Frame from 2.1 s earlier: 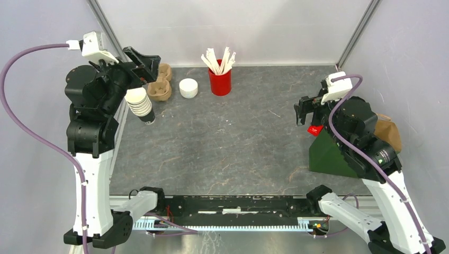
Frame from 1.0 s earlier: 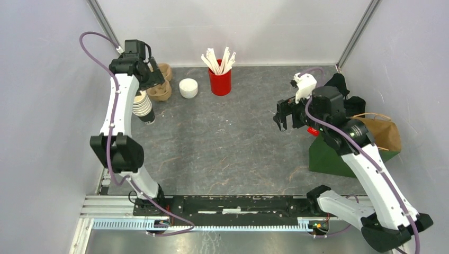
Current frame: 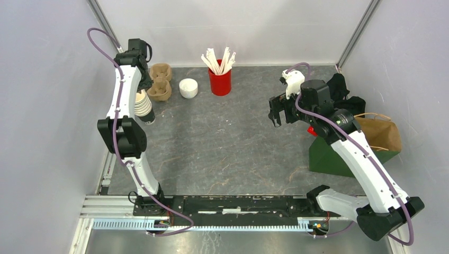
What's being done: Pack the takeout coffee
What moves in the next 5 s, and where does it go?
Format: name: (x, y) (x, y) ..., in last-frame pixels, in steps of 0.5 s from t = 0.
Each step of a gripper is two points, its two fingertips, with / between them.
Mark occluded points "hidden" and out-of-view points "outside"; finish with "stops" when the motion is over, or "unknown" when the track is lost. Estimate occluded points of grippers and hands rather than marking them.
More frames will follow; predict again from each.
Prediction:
black paper cup: (139, 102) (139, 102) (139, 102) (138, 100) (136, 98) (160, 114) (185, 130) (220, 151) hidden (224, 145) (224, 145)
robot's left gripper: (140, 92)/(144, 91) (141, 91)/(145, 90) (143, 92)/(145, 91) (143, 92)/(143, 92) (140, 89)/(140, 89) (133, 80)/(133, 80) (168, 100)/(168, 100) (225, 147)/(225, 147) (231, 147)/(231, 147) (232, 137)/(245, 144) (189, 95)/(206, 93)
robot's right gripper: (269, 115)/(288, 105) (268, 115)/(288, 105) (268, 116)/(288, 106) (268, 116)/(287, 106) (268, 116)/(287, 107) (268, 116)/(287, 106) (272, 121)/(291, 111) (270, 127)/(289, 118) (275, 121)/(296, 113) (277, 117)/(299, 109) (276, 114)/(298, 105)

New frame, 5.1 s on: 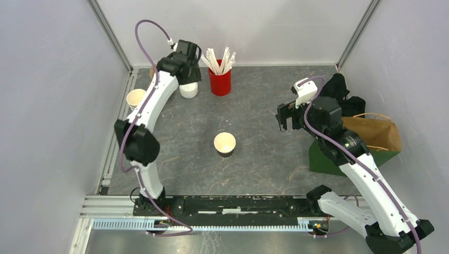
robot's left gripper: (181, 83)/(196, 80) (175, 87)/(183, 85) (182, 88)/(188, 86) (189, 84)/(196, 83) (194, 83)/(199, 83) (196, 87)/(199, 86) stops

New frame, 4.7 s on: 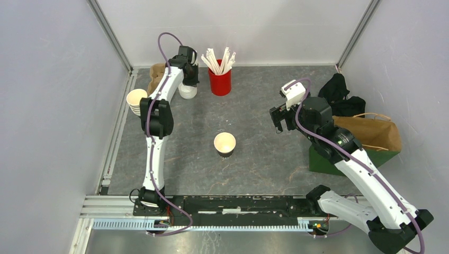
robot's left gripper: (197, 86)/(197, 86) (194, 86)/(194, 86) (194, 86)/(194, 86) (194, 86)/(194, 86) (191, 79)/(191, 79) (186, 69)/(191, 68) (189, 85)/(197, 82) (191, 85)/(195, 84) stops

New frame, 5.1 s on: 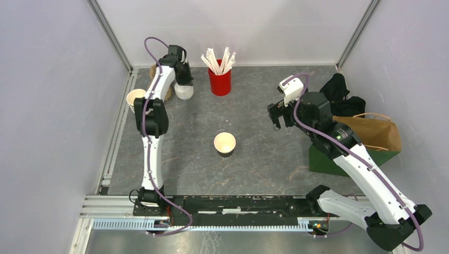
white cup lid: (184, 86) (184, 81) (184, 77) (193, 94) (203, 112) (205, 116) (204, 116) (204, 116) (217, 98) (241, 71) (246, 73)
robot's left gripper: (193, 84)/(193, 84) (190, 73)/(190, 73) (187, 69)/(187, 69) (209, 71)/(209, 71) (213, 102)/(225, 99) (213, 112)/(223, 113) (213, 116)/(217, 117) (213, 116)/(214, 116) (217, 102)/(217, 102) (240, 69)/(240, 69) (240, 69)/(240, 69)
robot's right gripper: (270, 114)/(290, 101) (270, 114)/(290, 101) (270, 113)/(290, 101) (252, 102)/(270, 88) (256, 108)/(275, 95) (259, 109)/(278, 96) (258, 109)/(277, 97) (258, 111)/(277, 98) (259, 111)/(277, 98) (258, 96)/(277, 82) (253, 82)/(267, 75)

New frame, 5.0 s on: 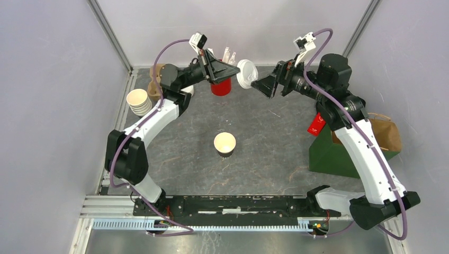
black paper cup: (224, 145) (224, 145) (224, 145) (224, 145) (224, 145) (224, 145) (224, 145) (224, 145) (234, 143) (239, 143) (239, 143)
white cup lid: (246, 74) (256, 83) (257, 83) (257, 83) (259, 88) (261, 94) (262, 101) (254, 118) (254, 127) (255, 138) (243, 143)
robot's left gripper: (240, 70)/(240, 70) (250, 78)/(250, 78) (252, 79)/(252, 79) (252, 79)/(252, 79) (252, 79)/(252, 79) (251, 87)/(249, 81) (207, 113)/(217, 103) (212, 139)/(222, 136) (226, 147)/(230, 146) (226, 143)/(237, 142) (186, 130)/(203, 125)
robot's right gripper: (252, 82)/(267, 75) (252, 85)/(266, 77) (253, 86)/(267, 78) (253, 86)/(266, 78) (253, 86)/(266, 79) (253, 86)/(265, 80) (259, 104)/(273, 97) (250, 120)/(262, 113) (249, 129)/(261, 121) (249, 141)/(261, 131) (235, 146)/(246, 133)

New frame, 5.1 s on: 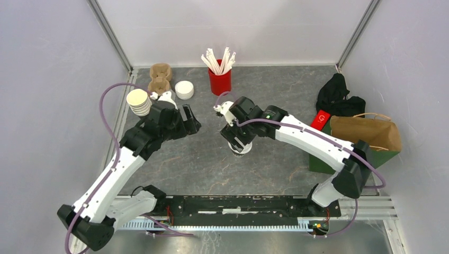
robot's left gripper: (182, 130)/(199, 125) (177, 129)/(195, 123) (178, 129)/(197, 123) (179, 128)/(198, 123) (181, 128)/(200, 122) (181, 127)/(200, 122) (183, 128)/(201, 123) (218, 138)/(225, 135) (225, 144)/(228, 142) stops
robot's right gripper: (234, 147)/(244, 134) (234, 146)/(245, 133) (234, 143)/(246, 130) (232, 143)/(244, 130) (233, 143)/(245, 130) (233, 145)/(245, 132) (231, 144)/(244, 130) (247, 128)/(259, 122) (244, 135)/(252, 132) (245, 139)/(249, 138) (245, 138)/(250, 137)

